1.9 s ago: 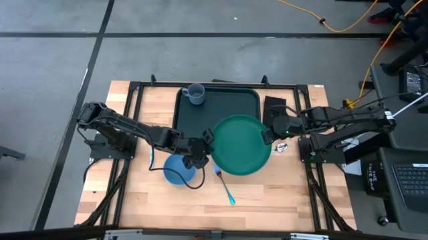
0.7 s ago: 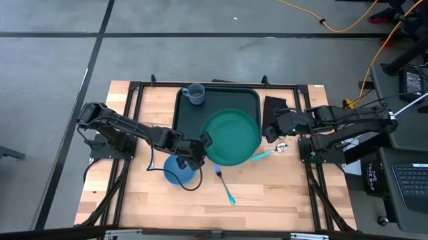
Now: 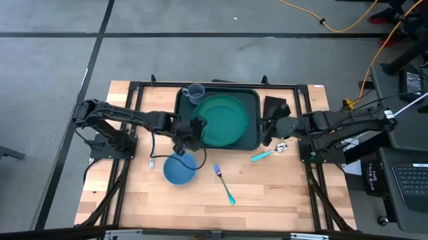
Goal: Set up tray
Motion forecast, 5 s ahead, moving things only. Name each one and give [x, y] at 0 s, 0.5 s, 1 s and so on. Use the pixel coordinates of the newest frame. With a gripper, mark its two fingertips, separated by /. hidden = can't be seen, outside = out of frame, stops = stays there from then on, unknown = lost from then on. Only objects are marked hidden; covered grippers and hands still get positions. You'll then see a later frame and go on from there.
green plate: [220, 121] [211, 113] [209, 121] [203, 123] [202, 123] stops
robot's left gripper: [201, 139]/[201, 139] [196, 132]/[196, 132] [195, 138]/[195, 138] [190, 141]/[190, 141] [187, 142]/[187, 142] [188, 141]/[187, 143] [189, 140]/[188, 142] [187, 142]/[186, 145] [185, 146]/[184, 151] [184, 150]/[183, 154] [182, 152]/[181, 155]

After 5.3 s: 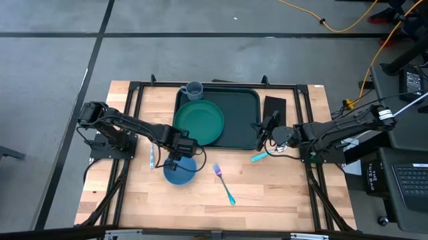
blue bowl: [179, 169] [172, 168] [173, 162] [183, 140] [192, 123] [195, 118] [197, 117] stops
robot's left gripper: [182, 151]/[181, 155] [180, 153]/[180, 153] [178, 145]/[178, 145] [180, 123]/[180, 123] [185, 109]/[185, 109] [189, 111]/[189, 111] [188, 108]/[188, 108] stops

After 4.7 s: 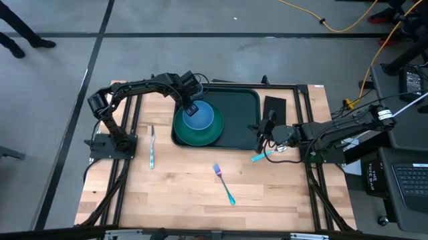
robot's left gripper: [188, 106]/[190, 108] [187, 104]/[190, 108] [184, 96]/[187, 101] [185, 100]/[186, 102] [182, 112]/[183, 114] [183, 114]/[183, 116] [183, 114]/[184, 115] stops
robot's right gripper: [247, 127]/[247, 126] [247, 127]/[247, 126] [247, 127]/[247, 126] [247, 126]/[247, 126] [247, 126]/[247, 126] [247, 126]/[247, 126] [248, 125]/[248, 125] [260, 127]/[260, 126] [272, 132]/[275, 127] [279, 138]/[281, 133] [278, 140]/[281, 135]

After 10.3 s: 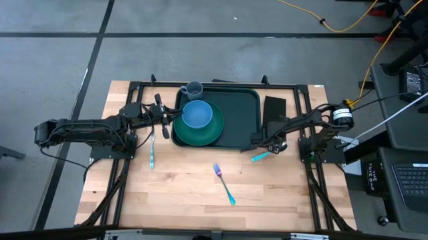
black napkin: [274, 115] [274, 115] [278, 118] [280, 118] [278, 116] [274, 112] [270, 109] [262, 106] [248, 104] [240, 104] [239, 108]
robot's right gripper: [280, 138]/[283, 128] [281, 136]/[282, 134] [284, 140]/[284, 140] [286, 135]/[286, 135] [289, 120]/[289, 120] [285, 106]/[286, 106] [282, 100]/[283, 99] [270, 99]/[270, 99] [256, 91]/[257, 90] [251, 87]/[251, 86] [247, 95]/[247, 94]

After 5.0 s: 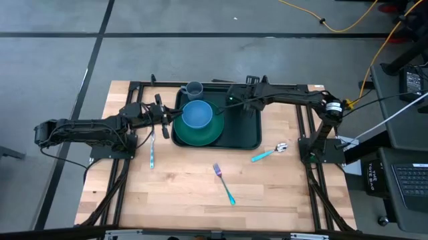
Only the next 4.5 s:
robot's right gripper: [247, 95]/[247, 94] [254, 101]/[254, 101] [253, 109]/[253, 109] [249, 118]/[250, 118] [248, 122]/[248, 122] [246, 125]/[247, 125] [246, 127]/[247, 123] [247, 130]/[248, 126] [249, 114]/[249, 114] [252, 120]/[252, 120]

